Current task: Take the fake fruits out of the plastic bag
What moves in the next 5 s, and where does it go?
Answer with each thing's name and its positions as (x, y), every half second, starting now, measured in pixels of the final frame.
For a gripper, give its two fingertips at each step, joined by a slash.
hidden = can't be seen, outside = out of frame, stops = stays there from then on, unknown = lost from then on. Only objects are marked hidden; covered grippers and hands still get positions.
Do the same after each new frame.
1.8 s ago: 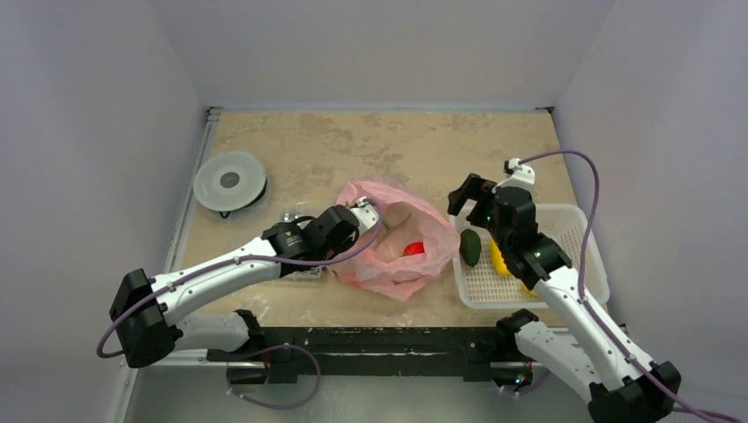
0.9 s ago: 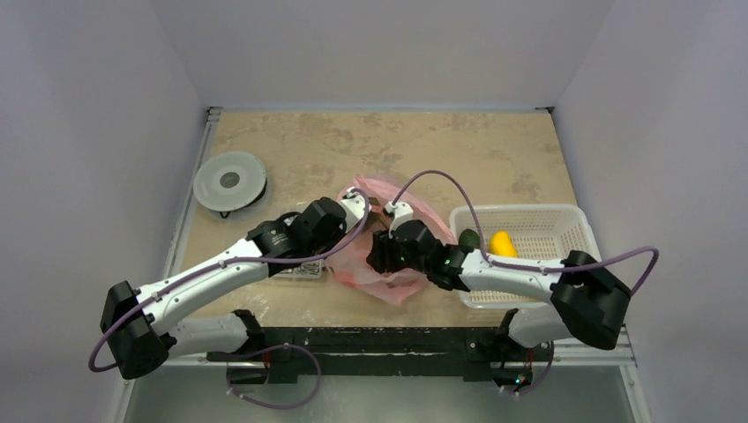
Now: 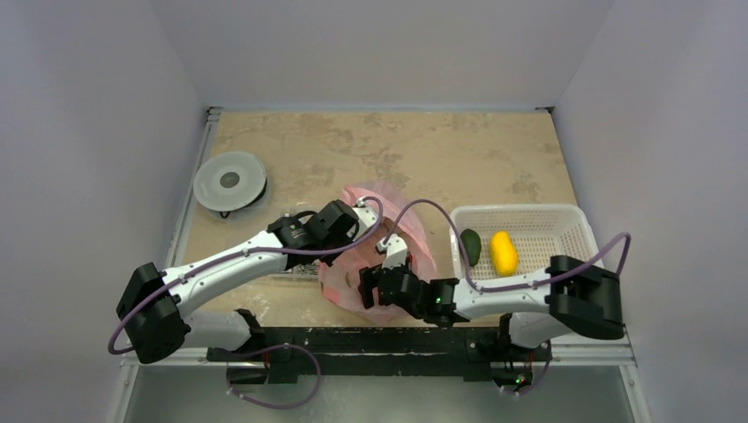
red apple: (404, 261) hidden (404, 258) hidden hidden hidden hidden hidden (387, 231) (385, 240) (401, 214)
robot's left gripper: (332, 247)/(333, 247) (334, 247)/(334, 248) (341, 243)/(347, 247) (329, 260)/(356, 267) (319, 239)/(351, 253) (308, 193)/(344, 217) (299, 204)/(331, 229) (315, 216)/(342, 240) (319, 220)/(343, 243) (325, 225)/(340, 241) (330, 230)/(342, 243)
robot's right gripper: (359, 287)/(385, 276) (382, 264)/(407, 258) (383, 281)/(396, 277) (384, 263)/(407, 258) (380, 251)/(409, 243) (395, 254)/(430, 247) (403, 264)/(434, 262) (389, 245)/(410, 242) (376, 235)/(396, 231) (375, 241)/(394, 236) (386, 222)/(407, 217)

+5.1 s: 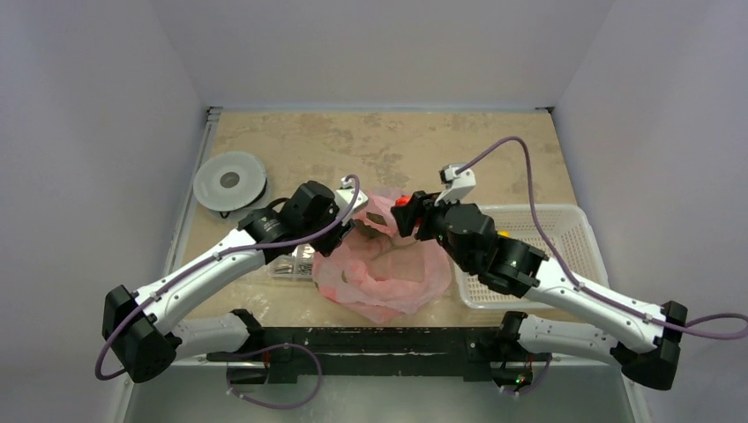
red apple: (404, 209) hidden (512, 242) hidden hidden (554, 235) stops
robot's right gripper: (397, 206)/(419, 203) (494, 197)/(512, 210) (506, 231)/(521, 247) (500, 220)/(526, 245) (449, 209)/(480, 219) (376, 251)/(402, 237) (376, 278)/(389, 271) (376, 279)/(387, 275) (378, 247)/(400, 247) (380, 239)/(402, 241) (396, 240)/(398, 240)

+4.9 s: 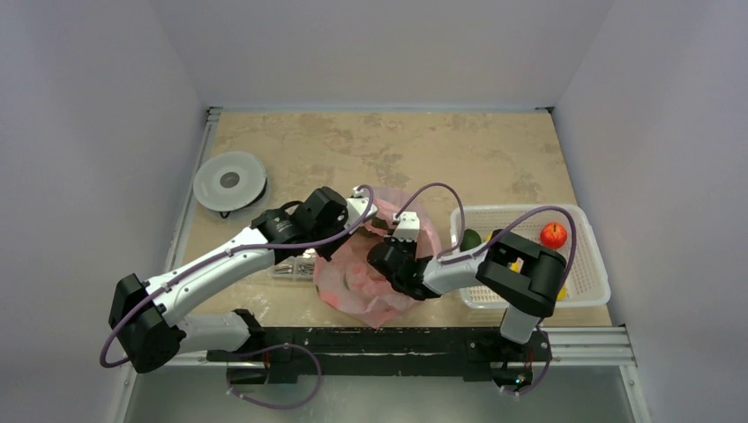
pink plastic bag: (378, 257) (379, 255) (381, 255) (387, 251) (393, 246) (398, 241) (399, 237) (403, 230) (402, 226) stops
robot's left gripper: (338, 244)/(338, 244) (339, 243)/(340, 244) (341, 244)/(342, 245) (350, 248)/(351, 249) (362, 238)/(363, 239) (364, 240)/(364, 241) (365, 241)/(366, 242) (364, 240)/(365, 241) (364, 240)/(364, 240) stops
robot's right gripper: (394, 242)/(399, 242) (392, 222)/(393, 222) (395, 230)/(397, 229) (402, 241)/(422, 241) (401, 221)/(417, 226) (402, 213)/(423, 220) (404, 207)/(418, 211) (395, 194)/(406, 198) (396, 206)/(408, 205) (387, 208)/(393, 207) (392, 207)/(394, 207)

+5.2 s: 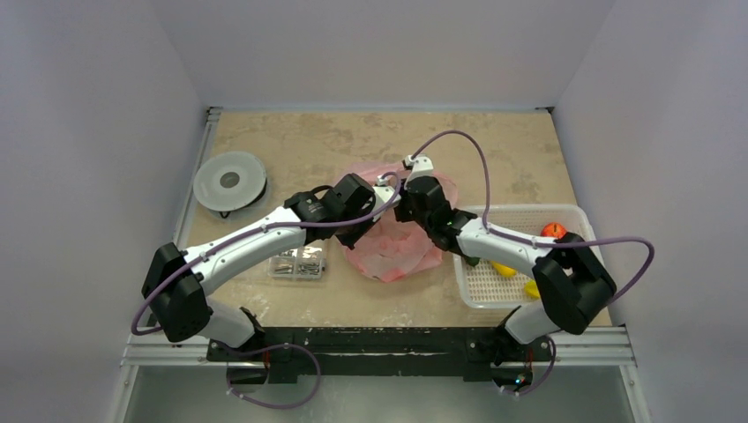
pink plastic bag: (399, 222) (396, 224) (394, 225) (396, 224) (392, 226) (391, 229) (390, 235) (387, 245) (386, 247) (387, 244) (389, 239)
green melon with stem: hidden (375, 216) (380, 213) (377, 215) (367, 226) (362, 234) (360, 241) hidden hidden hidden (367, 242)
robot's left gripper: (358, 235)/(359, 236) (358, 235)/(358, 236) (358, 237)/(359, 237) (359, 239)/(359, 239) (358, 238)/(359, 239) (359, 236)/(360, 237) (364, 239)/(365, 240) (370, 255)/(370, 256) (370, 255)/(370, 256) (365, 254)/(366, 254) (366, 240)/(367, 240)
robot's right gripper: (393, 202)/(394, 202) (389, 222)/(390, 222) (400, 218)/(411, 219) (403, 230)/(418, 230) (405, 226)/(407, 225) (398, 220)/(400, 220) (391, 230)/(394, 229) (394, 247)/(404, 245) (394, 227)/(409, 227) (389, 227)/(397, 228) (393, 218)/(394, 218)

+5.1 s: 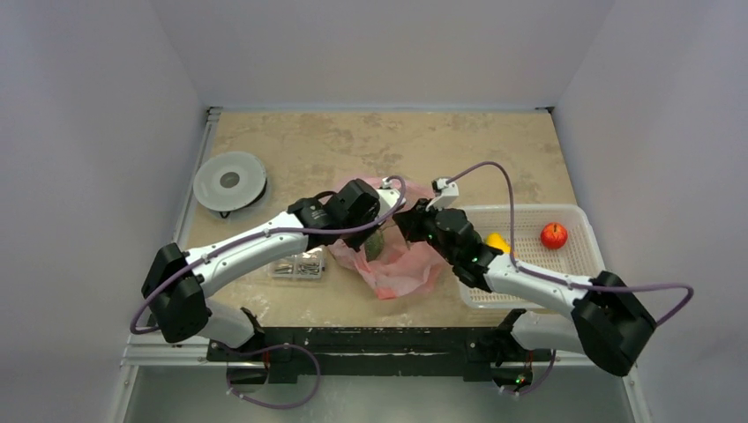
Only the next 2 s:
pink plastic bag: (389, 238) (389, 233) (390, 224) (397, 204) (398, 201)
green melon with stem: (367, 242) (397, 217) (434, 203) (499, 231) (525, 244)
yellow mango: (500, 254) (500, 255) (500, 256) (500, 257) (496, 271)
robot's left gripper: (364, 235)/(365, 236) (360, 229)/(361, 229) (352, 211)/(353, 212) (350, 196)/(363, 205) (330, 182)/(358, 200)
robot's right gripper: (395, 216)/(396, 215) (404, 193)/(406, 193) (486, 172)/(488, 173) (539, 205)/(541, 206) (554, 216)/(563, 225)

